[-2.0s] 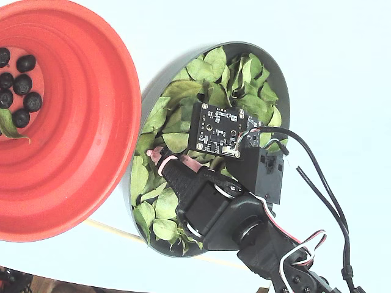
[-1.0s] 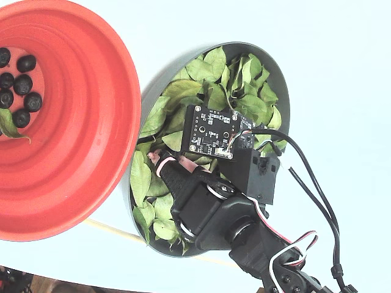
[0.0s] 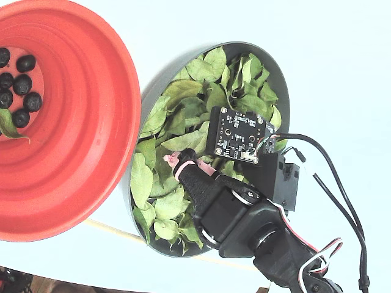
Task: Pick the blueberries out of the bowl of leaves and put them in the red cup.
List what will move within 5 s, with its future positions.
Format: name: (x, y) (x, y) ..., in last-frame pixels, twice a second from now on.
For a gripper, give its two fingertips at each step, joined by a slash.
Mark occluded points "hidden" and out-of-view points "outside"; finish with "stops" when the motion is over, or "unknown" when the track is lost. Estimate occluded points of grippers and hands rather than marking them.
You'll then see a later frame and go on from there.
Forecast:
dark blueberry: (188, 154) (193, 154) (200, 152) (207, 149) (192, 155) (162, 169) (132, 183) (95, 155) (56, 118) (18, 80) (10, 73)
gripper: (191, 161)/(187, 159) (196, 160)/(191, 158) (203, 157)/(198, 155) (211, 152)/(206, 150) (208, 151)/(202, 150) (175, 169)/(169, 168) (139, 180)/(131, 180) (127, 187)/(104, 186) (164, 179)/(148, 176) (210, 180)/(199, 175) (246, 181)/(237, 176)

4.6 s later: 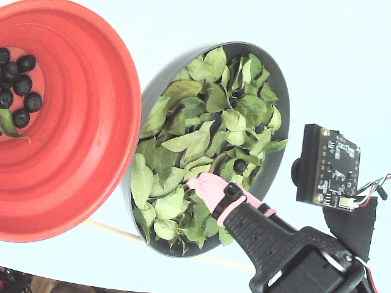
gripper: (217, 181)/(206, 176) (252, 182)/(244, 177) (278, 189)/(272, 184) (271, 196)/(265, 190) (267, 194)/(261, 188) (263, 189)/(258, 183) (258, 181)/(253, 175) (253, 176)/(249, 170) (247, 173)/(243, 166) (244, 169)/(240, 163) (245, 166)/(242, 161)

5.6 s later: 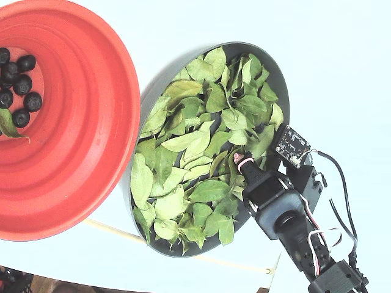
dark blueberry: hidden hidden hidden hidden hidden (235, 162) (234, 157) (219, 153) (216, 146) (184, 148) (136, 128)
gripper: (235, 174)/(233, 171) (238, 174)/(237, 172) (240, 168)/(239, 166) (245, 166)/(244, 164) (244, 161)/(243, 159) (244, 158)/(243, 157) (241, 153)/(240, 151) (228, 148)/(226, 145) (226, 139)/(225, 136) (197, 139)/(195, 137) (156, 151)/(153, 149)

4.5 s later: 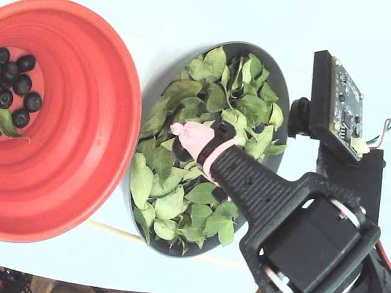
dark blueberry: (184, 148) (136, 128) (89, 107) (42, 87) stops
gripper: (197, 139)/(195, 137) (156, 151)/(153, 149) (137, 149)/(132, 145) (165, 139)/(153, 125) (210, 146)/(203, 136) (265, 140)/(261, 131) (272, 149)/(268, 141) (279, 153)/(275, 146) (281, 153)/(277, 146) (278, 155)/(274, 148) (270, 149)/(267, 142)

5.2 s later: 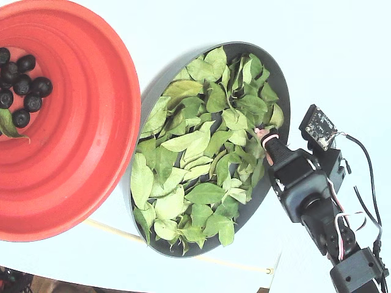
gripper: (267, 147)/(264, 140) (266, 140)/(263, 132) (268, 134)/(265, 127) (258, 134)/(255, 126) (256, 132)/(254, 129) (250, 133)/(250, 131) (252, 133)/(251, 131) (254, 134)/(251, 127) (270, 127)/(267, 119) (265, 133)/(261, 125) (272, 127)/(268, 119)

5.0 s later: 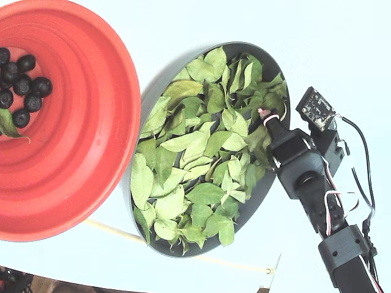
gripper: (272, 127)/(268, 119) (267, 126)/(264, 119) (272, 123)/(269, 116) (269, 122)/(266, 116) (267, 124)/(265, 121) (262, 125)/(260, 122) (265, 125)/(264, 122) (268, 127)/(267, 124) (269, 127)/(267, 123) (264, 125)/(262, 122) (259, 125)/(257, 122)

